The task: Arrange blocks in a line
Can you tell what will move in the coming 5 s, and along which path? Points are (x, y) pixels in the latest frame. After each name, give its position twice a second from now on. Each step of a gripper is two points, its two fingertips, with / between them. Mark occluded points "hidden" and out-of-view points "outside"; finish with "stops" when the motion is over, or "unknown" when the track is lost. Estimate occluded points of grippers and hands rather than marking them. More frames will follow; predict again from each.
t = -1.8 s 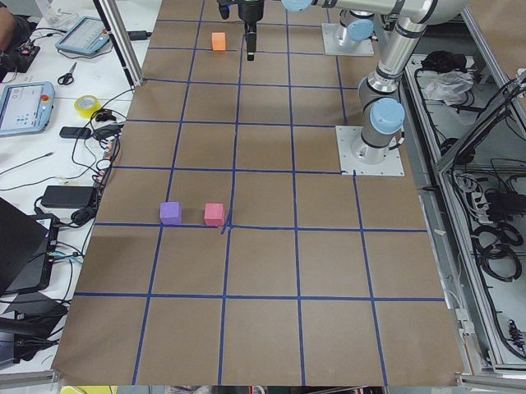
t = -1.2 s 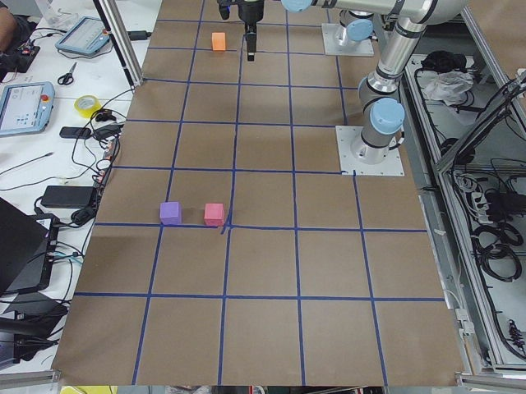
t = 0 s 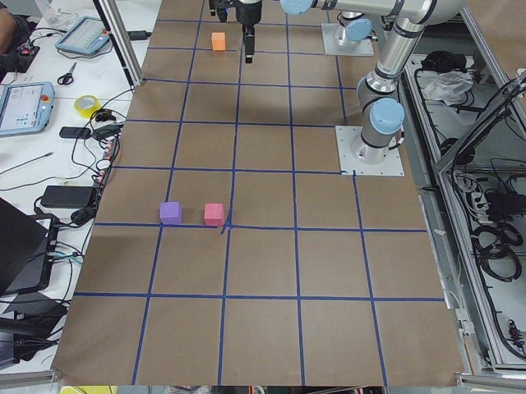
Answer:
orange block: (219, 41) (219, 41) (219, 41) (218, 48) (216, 62) (214, 75) (218, 79) (223, 84) stops
robot's left gripper: (249, 64)/(247, 48) (248, 64)/(246, 48) (248, 64)/(246, 47) (244, 62)/(242, 46) (243, 61)/(242, 44) (242, 61)/(241, 44) (243, 61)/(241, 44) (243, 61)/(241, 44) (240, 64)/(239, 47) (229, 73)/(228, 57) (221, 78)/(221, 63)
robot's right gripper: (213, 18)/(213, 7) (211, 37)/(212, 26) (215, 43)/(215, 32) (217, 46)/(217, 38) (211, 55)/(212, 49) (213, 81)/(214, 74) (221, 89)/(221, 82) (221, 90)/(222, 81) (216, 57)/(219, 45) outside outside

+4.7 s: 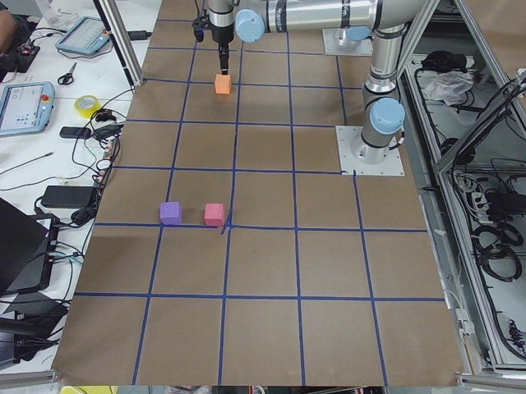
orange block: (223, 84) (223, 84) (223, 84) (222, 84) (222, 84) (221, 84) (214, 90) (199, 104) (190, 128) (187, 162) (184, 195)
robot's left gripper: (225, 75)/(224, 60) (220, 80)/(220, 66) (218, 85)/(220, 72) (221, 86)/(223, 73) (222, 90)/(226, 78) (221, 91)/(224, 82) (217, 89)/(220, 82) (199, 103)/(199, 96) (186, 140)/(186, 131) (177, 182)/(178, 171) (181, 209)/(182, 197)

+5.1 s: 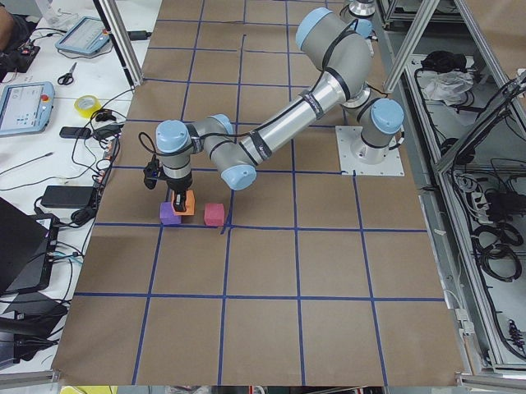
orange block: (183, 203) (190, 204) (192, 207) (193, 211) stops
robot's left gripper: (183, 211)/(184, 199) (188, 212)/(191, 200) (190, 214)/(193, 202) (192, 218)/(194, 206) (192, 221)/(194, 209) (190, 225)/(194, 204) (188, 218)/(193, 196) (199, 167)/(205, 145) (219, 89)/(222, 71) (242, 63)/(239, 48) (240, 49)/(237, 32)

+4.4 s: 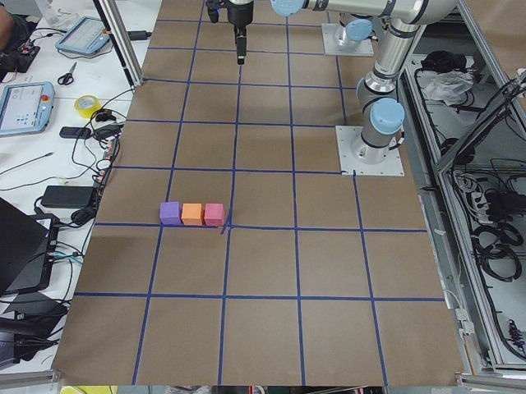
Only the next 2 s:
robot's left gripper: (241, 64)/(239, 49) (240, 53)/(236, 36) (240, 39)/(242, 20) (247, 48)/(249, 32) (246, 49)/(249, 32)

